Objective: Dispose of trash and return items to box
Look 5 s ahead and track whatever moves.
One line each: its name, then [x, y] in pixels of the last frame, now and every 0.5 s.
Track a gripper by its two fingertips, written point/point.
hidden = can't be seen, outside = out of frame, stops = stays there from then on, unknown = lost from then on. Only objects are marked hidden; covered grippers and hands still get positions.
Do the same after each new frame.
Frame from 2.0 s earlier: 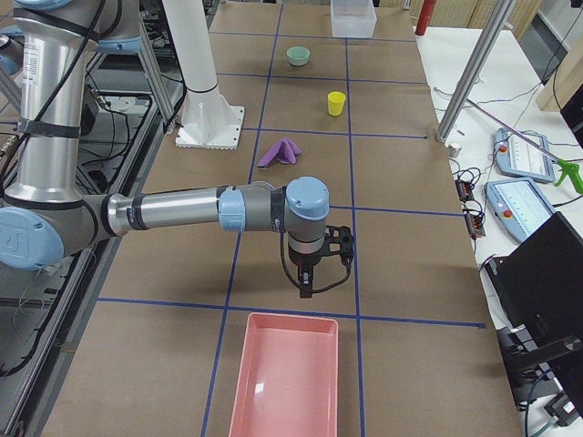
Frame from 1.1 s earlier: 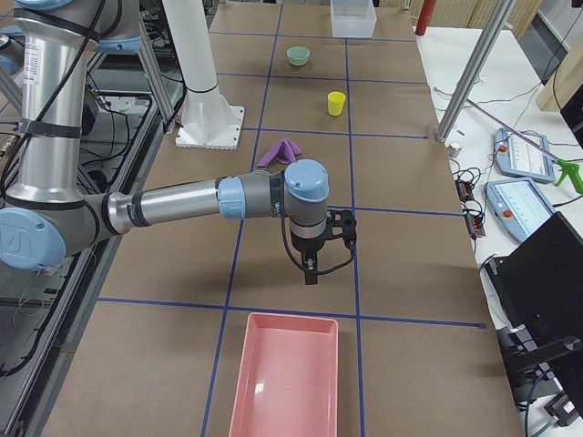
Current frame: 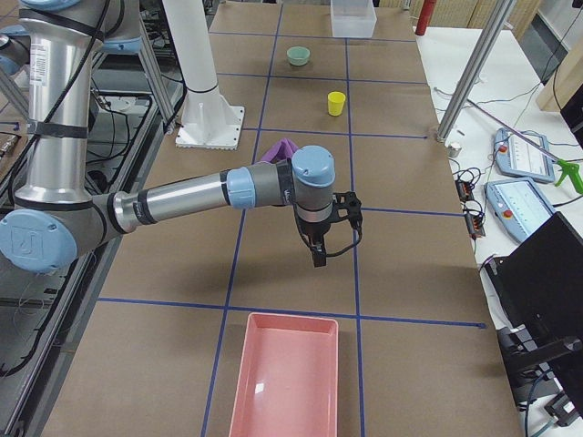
green bowl: [298, 56] [298, 56] [298, 56] [299, 56] [301, 56] [303, 52] [312, 41] [329, 25] [347, 10] [356, 2] hidden
robot's left gripper: outside outside [308, 13]/[303, 20] [302, 32]/[298, 38] [299, 38]/[297, 41] [297, 39]/[297, 39] [306, 28]/[306, 28] [328, 10]/[328, 10] outside outside outside/[351, 0]
robot's right gripper: [313, 234]/[319, 263] [321, 212]/[325, 237] [320, 206]/[321, 230] stops

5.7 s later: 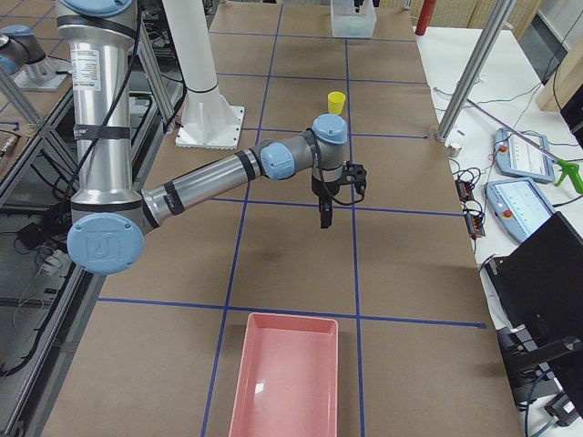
yellow cup: [336, 103] [336, 103] [336, 103] [336, 103] hidden hidden hidden [337, 99] [345, 69] [354, 36] [362, 4]
robot's left gripper: outside outside outside/[360, 5] [338, 35]/[338, 42] [321, 65]/[321, 74] [324, 76]/[325, 84] [327, 84]/[329, 89] [328, 88]/[329, 88] [343, 63]/[343, 63] [355, 21]/[355, 21] outside
robot's right gripper: [322, 204]/[325, 227] [324, 203]/[326, 226] [325, 200]/[327, 223] [326, 196]/[328, 218] [327, 181]/[328, 202] [327, 179]/[327, 200] stops

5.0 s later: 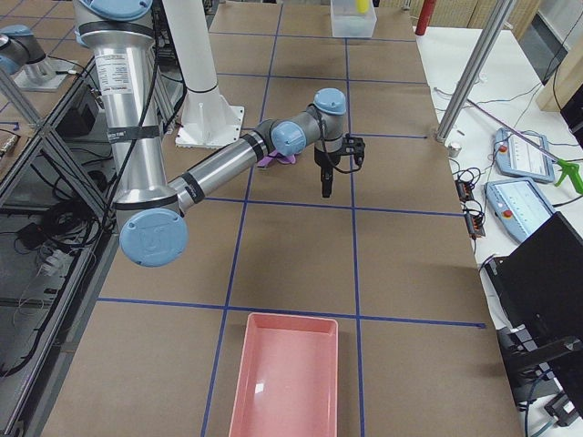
yellow cup: [363, 5] [355, 3] [352, 5] stops
robot's right gripper: [326, 176]/[326, 197] [326, 177]/[326, 197] [325, 177]/[326, 197] [325, 176]/[326, 196] [323, 170]/[323, 191] [307, 154]/[306, 173] [291, 139]/[288, 156] [289, 134]/[285, 149] [287, 135]/[284, 148] [285, 143]/[285, 144] [289, 139]/[289, 139]

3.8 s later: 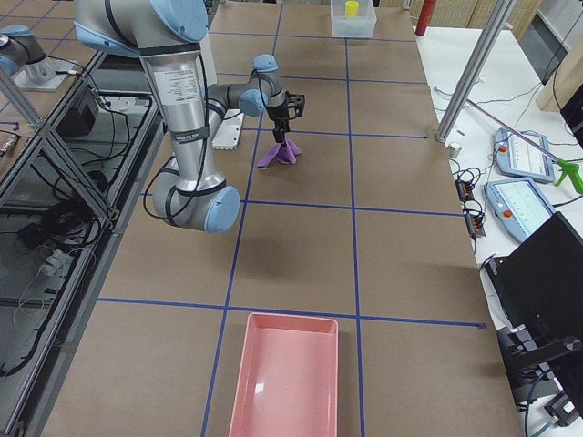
purple cloth: [281, 153] [284, 152] [288, 150] [293, 150] [311, 155] [328, 190] [334, 237] [318, 286] [302, 335] [290, 374] [292, 370]
robot's right gripper: [288, 133]/[284, 147] [286, 141]/[284, 147] [286, 141]/[286, 142] [298, 134]/[298, 135] [317, 137]/[317, 137] [336, 160]/[336, 161] [353, 231]/[353, 232] [319, 315]/[320, 317] [292, 355]/[292, 357] [307, 338]/[309, 354] [338, 289]/[341, 322]

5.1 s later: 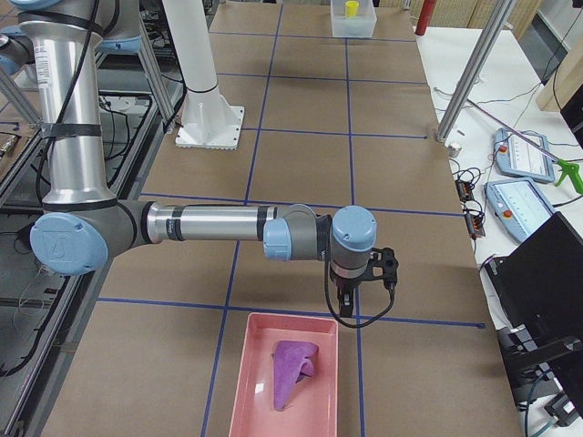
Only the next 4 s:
robot's right gripper: [342, 279]/[343, 313] [343, 266]/[343, 297] [329, 275]/[331, 307] [323, 280]/[325, 312] [317, 285]/[319, 317] stops

